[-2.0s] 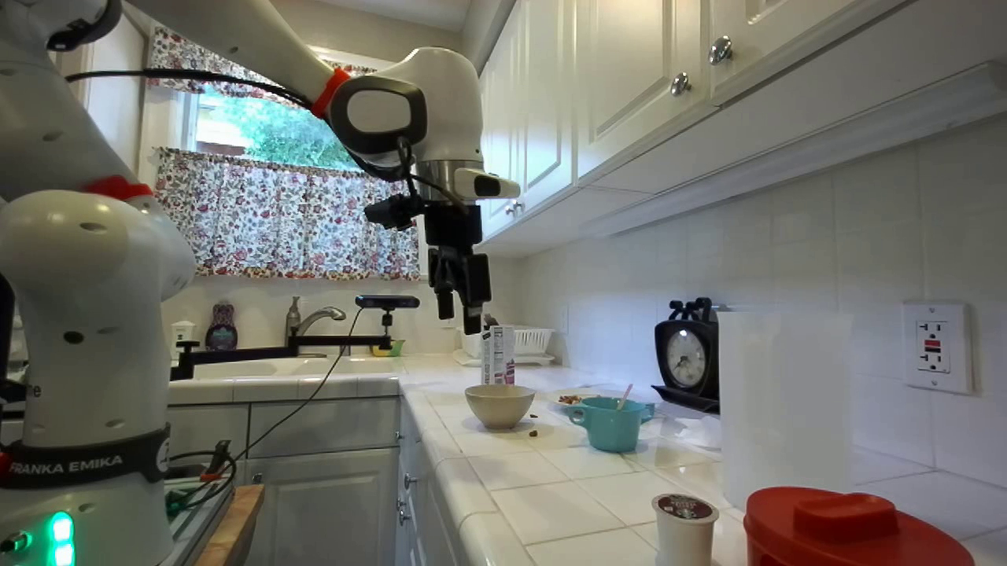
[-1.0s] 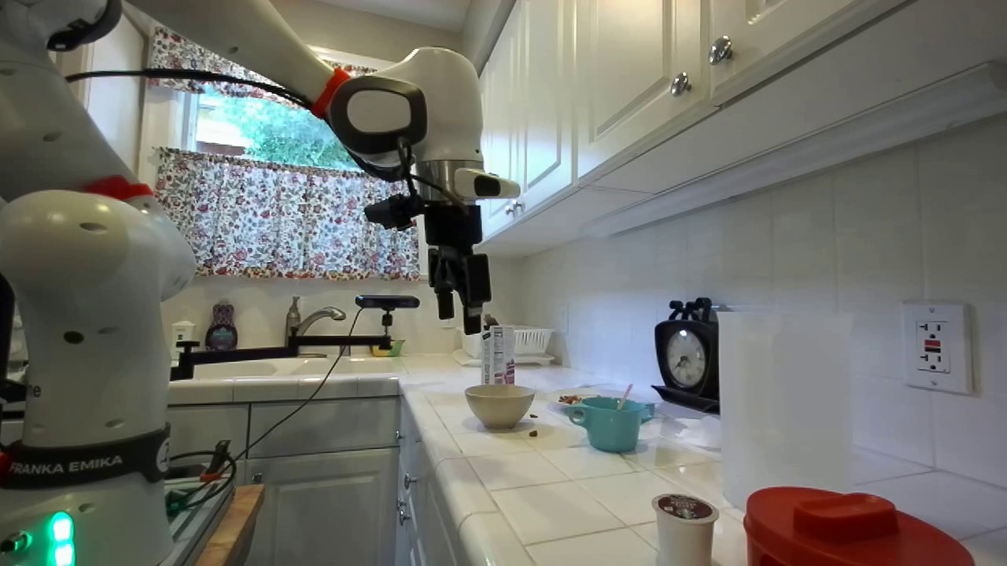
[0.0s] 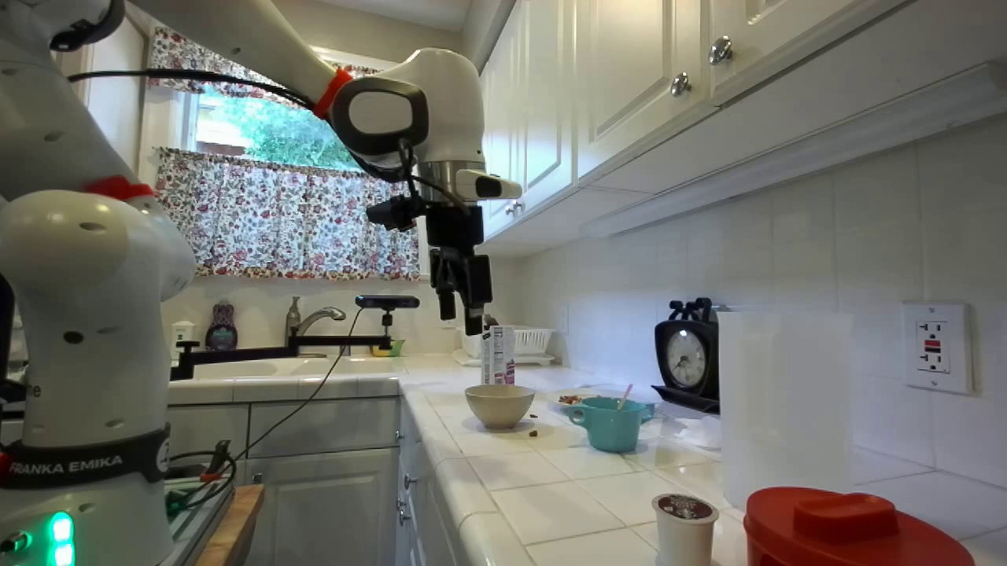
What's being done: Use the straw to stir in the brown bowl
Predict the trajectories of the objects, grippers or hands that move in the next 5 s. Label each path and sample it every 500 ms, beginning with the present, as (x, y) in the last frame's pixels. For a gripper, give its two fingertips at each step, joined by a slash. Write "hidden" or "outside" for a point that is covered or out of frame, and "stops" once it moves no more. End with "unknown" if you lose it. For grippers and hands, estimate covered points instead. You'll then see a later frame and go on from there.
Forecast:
gripper: (474, 334)/(449, 321) (474, 334)/(449, 321) (474, 334)/(449, 321) (477, 333)/(452, 319) (512, 324)/(489, 310) (538, 338)/(519, 317) (550, 342)/(535, 314) (576, 353)/(562, 319) (593, 379)/(579, 339) (631, 386)/(611, 345) (640, 393)/(617, 352)

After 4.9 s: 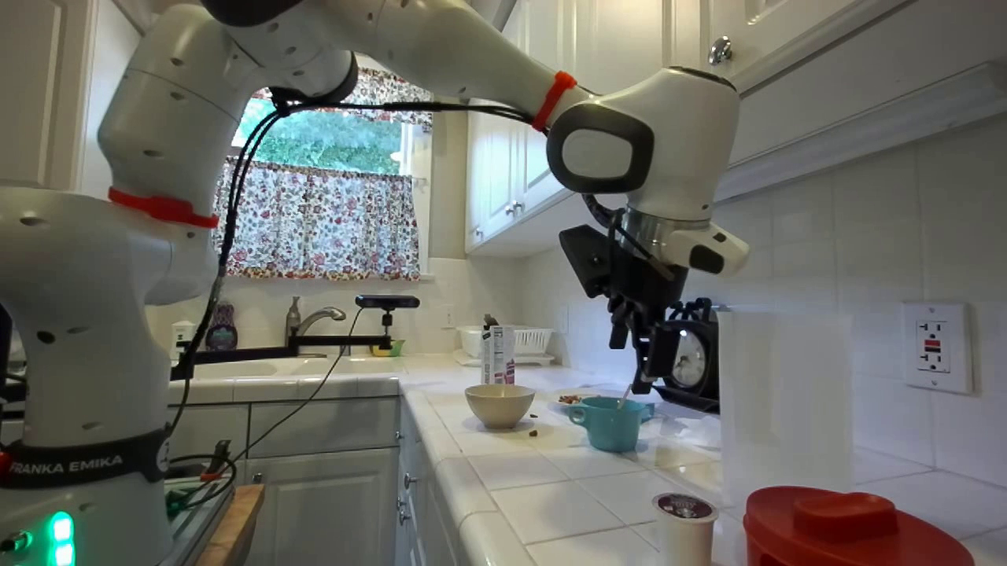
gripper: (639, 394)/(616, 353) (647, 398)/(623, 357) (640, 410)/(615, 370) (647, 405)/(620, 370) (645, 404)/(625, 379) (650, 409)/(628, 381) (639, 405)/(619, 378) (619, 397)/(609, 384) (622, 395)/(614, 385) (620, 390)/(619, 389) (642, 393)/(624, 373)

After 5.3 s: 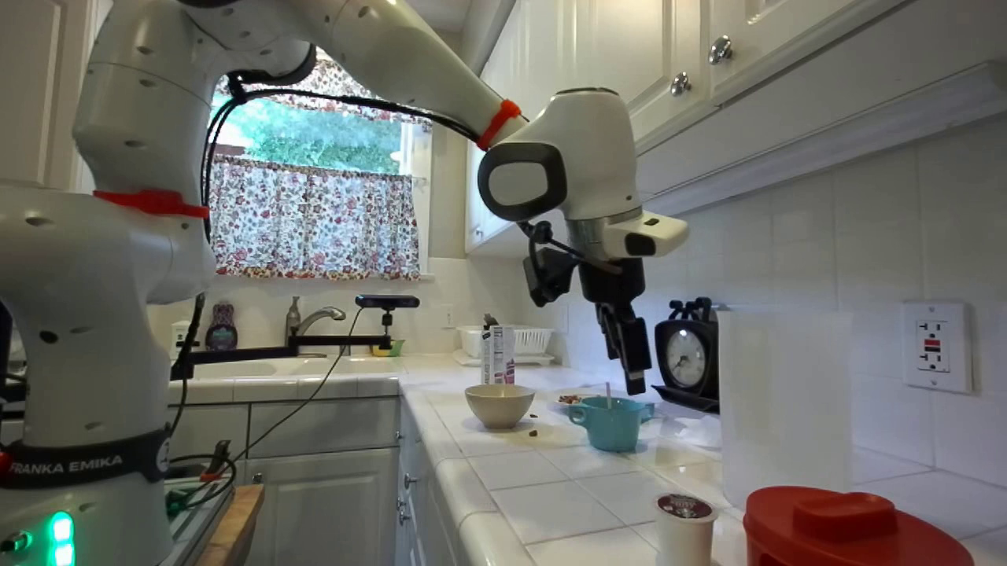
gripper: (636, 393)/(616, 362) (572, 413)/(572, 378) (566, 388)/(574, 353) (561, 372)/(571, 338) (561, 392)/(578, 353) (576, 401)/(589, 360) (601, 402)/(603, 362) (610, 402)/(608, 371) (608, 401)/(607, 386) (606, 393)/(606, 392) (612, 384)/(612, 383)

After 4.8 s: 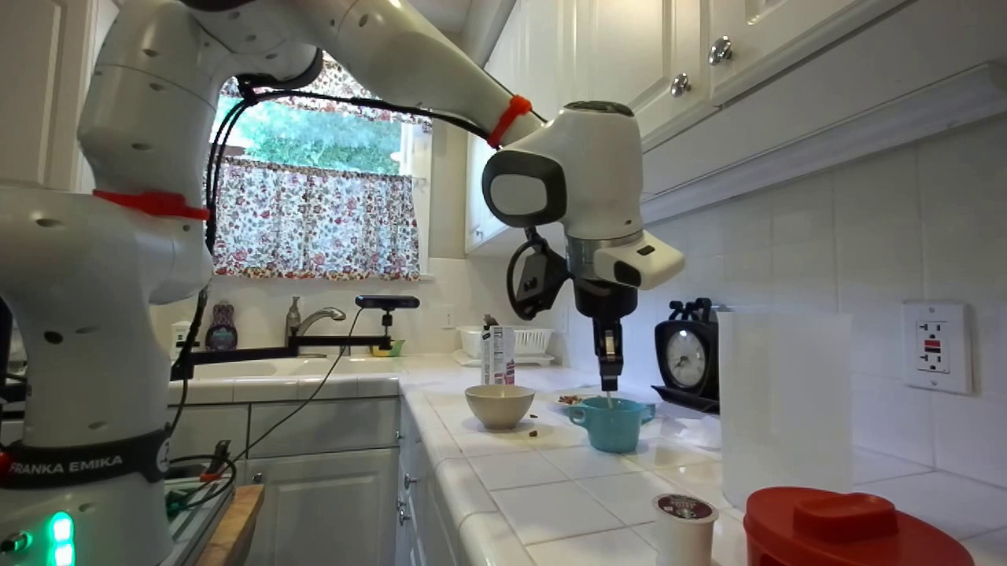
pink straw: (610, 409) (606, 390) (602, 371) (589, 348) (562, 327) (533, 328) (512, 341) (499, 357) (491, 373) stops
gripper: (609, 390)/(609, 389) (607, 367)/(607, 365) (598, 347)/(597, 347) (582, 310)/(582, 310) (554, 289)/(553, 289) (527, 295)/(527, 295) (508, 309)/(508, 308) (495, 327)/(495, 326) (490, 347)/(490, 346) (484, 353)/(484, 352) (494, 354)/(494, 353)

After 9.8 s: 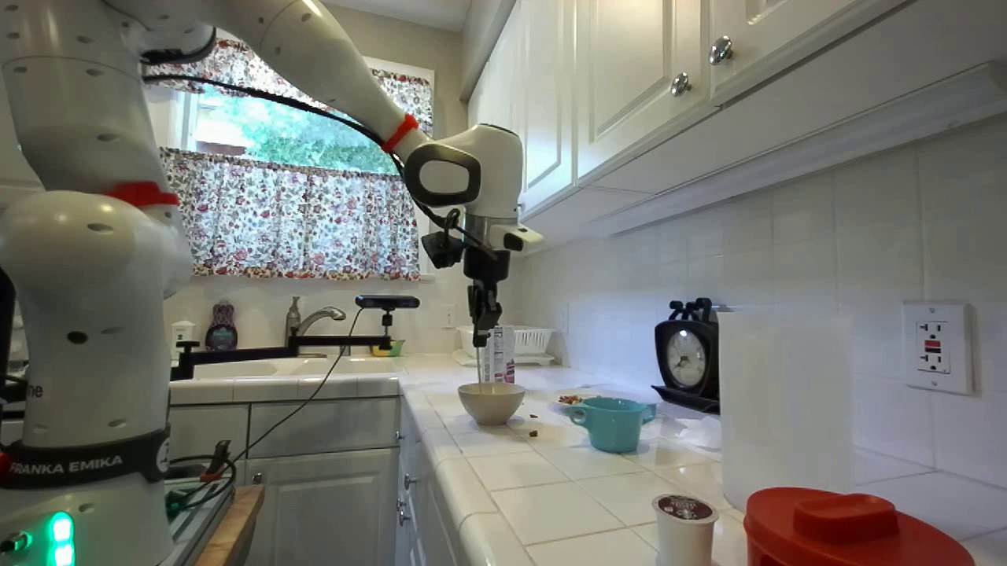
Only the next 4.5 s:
pink straw: (480, 374) (491, 377) (499, 377) (513, 349) (536, 332) (562, 342) (586, 366) (606, 395) (606, 412) (606, 412)
gripper: (480, 346)/(480, 346) (494, 350)/(493, 350) (498, 349)/(497, 348) (509, 321)/(508, 321) (528, 301)/(528, 300) (554, 307)/(554, 306) (578, 338)/(578, 337) (600, 363)/(601, 358) (608, 368)/(609, 342) (594, 335)/(585, 315)

